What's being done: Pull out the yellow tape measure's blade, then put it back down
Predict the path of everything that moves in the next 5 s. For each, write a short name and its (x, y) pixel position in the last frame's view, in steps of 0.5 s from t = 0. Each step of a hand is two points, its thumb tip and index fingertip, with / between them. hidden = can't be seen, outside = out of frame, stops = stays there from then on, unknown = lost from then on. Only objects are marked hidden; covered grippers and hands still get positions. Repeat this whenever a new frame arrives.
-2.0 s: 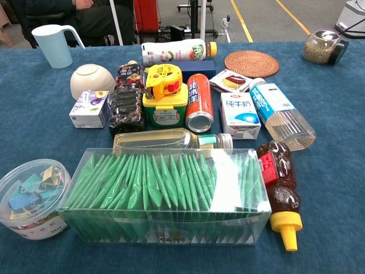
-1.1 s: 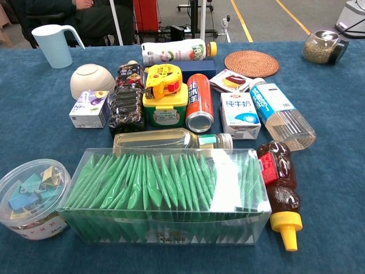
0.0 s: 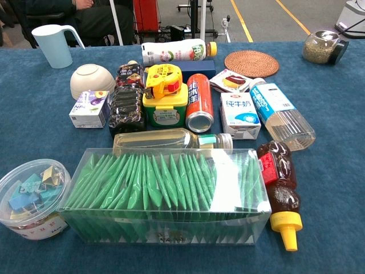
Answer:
yellow tape measure: (164, 81) (164, 81) (164, 81) (164, 81) (167, 81) (171, 82) (172, 82) (174, 81) (173, 79) (173, 71) (171, 55)
left robot hand: (1, 43)/(13, 25) (69, 61)/(96, 10) (116, 71)/(146, 22) (136, 82)/(165, 38) (154, 87)/(185, 39) (166, 89)/(197, 42) (167, 92)/(200, 47) (169, 93)/(193, 60) (169, 92)/(187, 67) (169, 84)/(186, 61) (166, 69)/(187, 45)

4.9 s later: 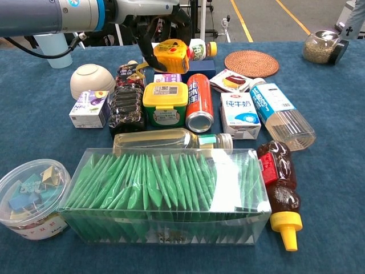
yellow tape measure: (171, 56) (177, 46) (200, 27) (215, 24) (233, 28) (244, 32) (256, 33) (261, 34) (261, 37) (259, 40) (257, 40)
left robot hand: (165, 70)/(186, 46) (169, 59)/(196, 36) (192, 42)/(220, 18) (208, 38)/(235, 15) (227, 42)/(252, 18) (239, 46)/(260, 21) (252, 47)/(270, 22) (257, 49)/(275, 22) (258, 51)/(274, 25) (256, 54)/(272, 27) (254, 54)/(268, 28)
right robot hand: outside outside (350, 40)/(350, 12) (321, 45)/(340, 11) (303, 44)/(336, 7) (286, 42)/(324, 7) (276, 45)/(315, 12) (274, 49)/(312, 15) (272, 49)/(312, 15) (270, 50)/(311, 16) (269, 49)/(310, 17)

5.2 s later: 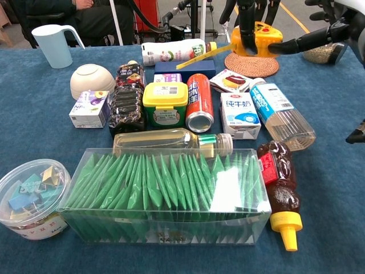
yellow tape measure: (256, 39) (255, 39) (253, 40) (248, 40) (242, 39) (239, 40) (238, 39) (238, 38) (240, 42) (241, 47) (237, 46)
left robot hand: (253, 54)/(267, 28) (252, 54)/(265, 28) (250, 54)/(262, 28) (246, 53)/(258, 28) (239, 53)/(253, 28) (236, 54)/(250, 28) (234, 53)/(249, 28) (235, 52)/(249, 26) (237, 56)/(251, 30) (238, 60)/(251, 35) (235, 59)/(248, 34)
right robot hand: (269, 49)/(310, 17) (269, 48)/(310, 17) (272, 48)/(314, 18) (276, 49)/(318, 19) (283, 48)/(321, 20) (294, 37)/(318, 19) (300, 32)/(299, 17) (304, 27)/(301, 22) (308, 28)/(303, 24) (308, 31)/(303, 27) (311, 30)/(306, 25)

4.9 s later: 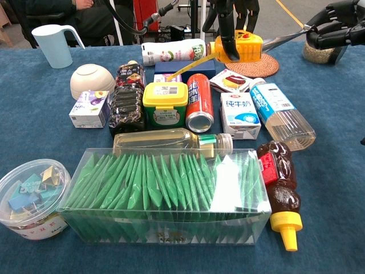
yellow tape measure: (238, 47) (229, 43) (213, 37) (200, 32) (193, 28) (191, 25) (185, 24) (171, 22) (156, 21) (154, 23) (162, 24)
left robot hand: (236, 60)/(249, 34) (227, 55)/(240, 30) (211, 50)/(223, 25) (199, 45)/(210, 20) (191, 41)/(203, 15) (189, 40)/(202, 12) (183, 38)/(197, 11) (169, 36)/(183, 10) (155, 35)/(168, 10) (152, 38)/(166, 12) (160, 38)/(173, 12)
right robot hand: (311, 30)/(306, 26) (318, 28)/(313, 24) (329, 28)/(323, 25) (338, 31)/(332, 28) (346, 35)/(340, 32) (348, 39)/(344, 34) (351, 43)/(347, 37) (356, 45)/(352, 39) (361, 44)/(357, 39) (361, 44)/(357, 41) (353, 49)/(348, 55)

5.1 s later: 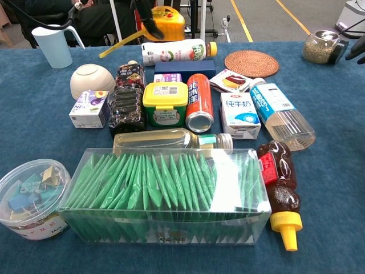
yellow tape measure: (163, 24) (169, 25) (141, 30) (127, 48) (149, 71) (150, 81) (154, 82) stops
left robot hand: (161, 38)/(175, 12) (168, 39)/(181, 13) (139, 44)/(152, 18) (126, 61)/(138, 35) (147, 84)/(161, 58) (147, 94)/(163, 68) (140, 81)/(162, 47) (82, 60)/(88, 20) (28, 54)/(10, 11) outside outside
right robot hand: (352, 50)/(346, 58) (336, 53)/(350, 58) (335, 42)/(339, 42) (336, 39)/(332, 29) (344, 34)/(340, 22) (348, 34)/(344, 21) (355, 28)/(350, 14) (363, 25)/(358, 8) outside outside outside

